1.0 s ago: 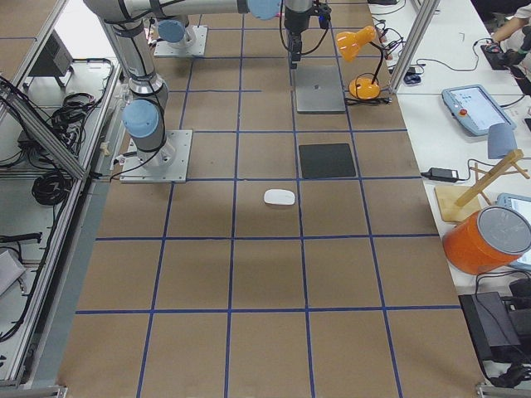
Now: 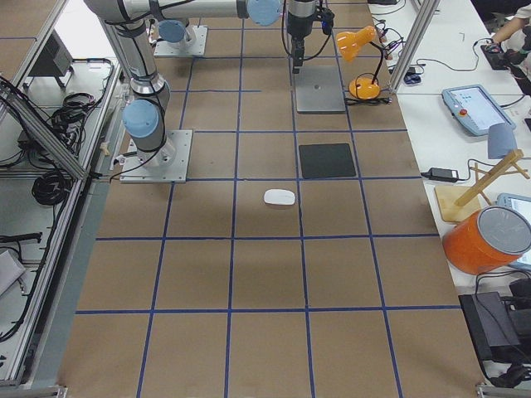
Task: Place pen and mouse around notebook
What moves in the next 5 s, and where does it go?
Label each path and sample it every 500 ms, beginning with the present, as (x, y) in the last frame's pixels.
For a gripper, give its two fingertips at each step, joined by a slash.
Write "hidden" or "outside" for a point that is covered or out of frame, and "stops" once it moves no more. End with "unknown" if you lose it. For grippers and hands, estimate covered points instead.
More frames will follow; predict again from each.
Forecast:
white computer mouse: (280, 197) (280, 197) (280, 197) (280, 197) (280, 197) (280, 197) (280, 197) (288, 193) (303, 181) (319, 165) (330, 153)
pink pen: hidden hidden (273, 14) (273, 14) (273, 14) (273, 14) (273, 14) (272, 14) (270, 12) (280, 11) (289, 14)
right gripper: (296, 74)/(296, 66) (294, 105)/(295, 96) (293, 137)/(294, 127) (292, 175)/(293, 164) (290, 206)/(291, 193) (287, 205)/(288, 194) (283, 205)/(284, 194) (290, 200)/(291, 189) (306, 189)/(306, 178) (322, 172)/(322, 162) (335, 159)/(334, 149)
left gripper: outside outside outside outside (275, 10)/(275, 5) (275, 13)/(275, 8) (275, 16)/(275, 12) (274, 16)/(274, 12) (272, 14)/(272, 11) (281, 11)/(283, 11) (288, 13)/(292, 16)

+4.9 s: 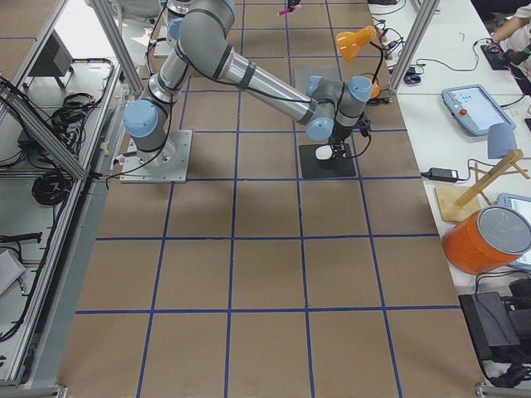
pink pen: (290, 10) (287, 29) (285, 48) (281, 64) (277, 77) (275, 85) stops
right gripper: (334, 159)/(334, 149) (337, 158)/(336, 148) (339, 157)/(338, 147) (334, 137)/(333, 127) (323, 100)/(322, 92) (310, 77)/(310, 70) (303, 71)/(303, 63) stops
left gripper: (289, 9)/(292, 12) (286, 28)/(290, 30) (283, 46)/(288, 48) (280, 62)/(285, 63) (275, 75)/(280, 75) (274, 83)/(279, 83) (274, 80)/(282, 80) (275, 72)/(288, 72) (275, 65)/(294, 66) outside outside

